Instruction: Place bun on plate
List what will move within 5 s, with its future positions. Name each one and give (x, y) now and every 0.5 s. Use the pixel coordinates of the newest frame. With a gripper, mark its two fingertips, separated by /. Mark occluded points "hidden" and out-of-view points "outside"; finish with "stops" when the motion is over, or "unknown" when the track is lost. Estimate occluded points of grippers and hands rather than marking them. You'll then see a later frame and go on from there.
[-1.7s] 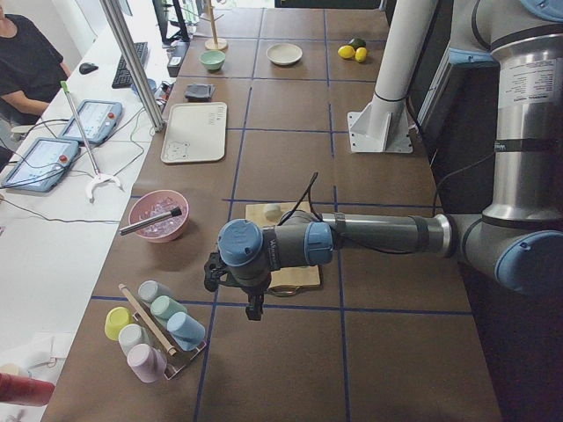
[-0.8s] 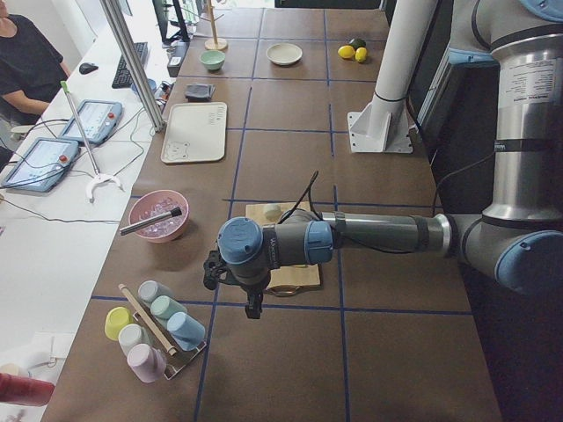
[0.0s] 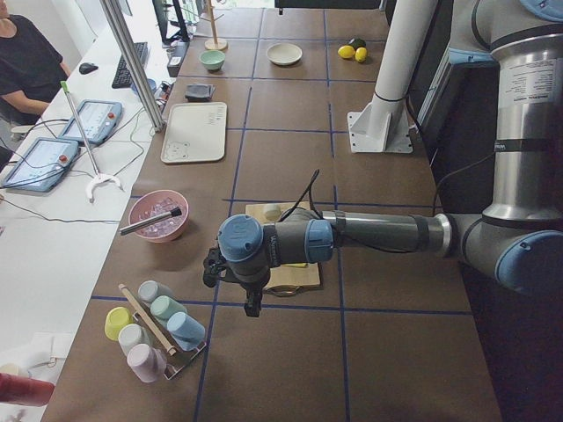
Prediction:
cream round plate: (284, 54) (284, 54) (284, 54) (284, 54) (284, 54) (282, 53) (281, 52) (277, 53) (270, 61) (271, 90) (275, 118)
robot's right gripper: (282, 14)/(283, 8) (281, 36)/(282, 29) (284, 45)/(285, 38) (285, 47)/(286, 40) (285, 47)/(287, 41) (286, 47)/(286, 45) (284, 45)/(284, 44) (280, 38)/(280, 38) (273, 46)/(273, 46) (276, 81)/(277, 81) (283, 110)/(284, 110)

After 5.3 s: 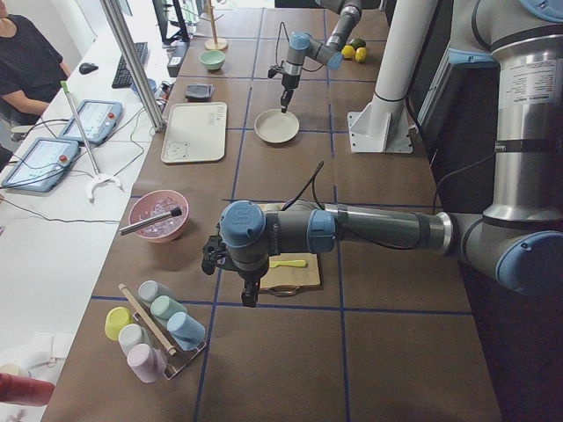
small white bun: (272, 211) (272, 211) (272, 211) (272, 211) (272, 211) (272, 211) (272, 211) (272, 210) (271, 197) (270, 180) (272, 159)
robot's left gripper: (254, 299)/(260, 266) (253, 296)/(259, 263) (257, 251)/(261, 223) (278, 208)/(277, 185) (278, 211)/(276, 190) (274, 221)/(272, 201) (274, 221)/(273, 203) (275, 218)/(274, 206) (275, 213)/(275, 206) (275, 195)/(275, 189) (283, 147)/(282, 142)
robot's right gripper: (284, 113)/(284, 112) (281, 112)/(284, 108) (271, 91)/(277, 84) (267, 64)/(269, 54) (270, 39)/(269, 29) (272, 31)/(271, 21) (272, 29)/(271, 19) stops

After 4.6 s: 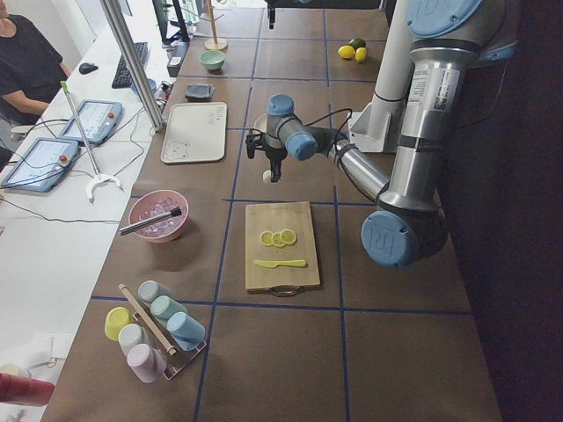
small white bun: (270, 177) (273, 153) (275, 130) (276, 119) (277, 121) stops
robot's left gripper: (275, 184)/(274, 178) (285, 141)/(284, 136) (282, 126)/(281, 121) (278, 124)/(278, 119) (279, 127)/(279, 122) (280, 129)/(279, 120) (274, 126)/(274, 112) (265, 137)/(268, 122) (249, 160)/(256, 144) (231, 202)/(242, 182) (233, 267)/(244, 239)
robot's right gripper: (272, 29)/(271, 19) (275, 25)/(274, 16) (278, 16)/(277, 9) (278, 12)/(277, 6) (278, 11)/(277, 5) (278, 11)/(277, 5) (278, 11)/(277, 4) (278, 7)/(277, 1) (279, 3)/outside (280, 1)/outside (283, 2)/outside

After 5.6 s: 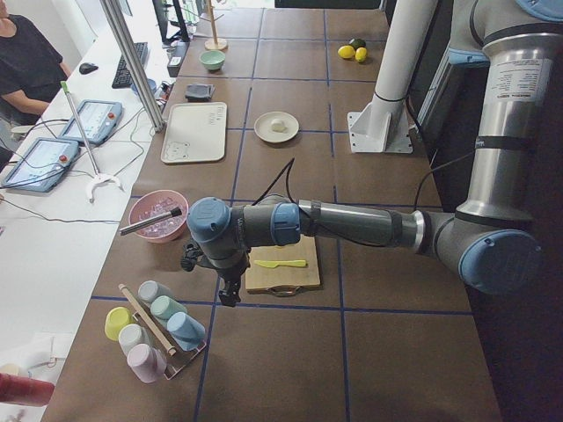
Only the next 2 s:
robot's left gripper: (238, 300)/(247, 269) (245, 311)/(253, 279) (252, 321)/(259, 288) stops

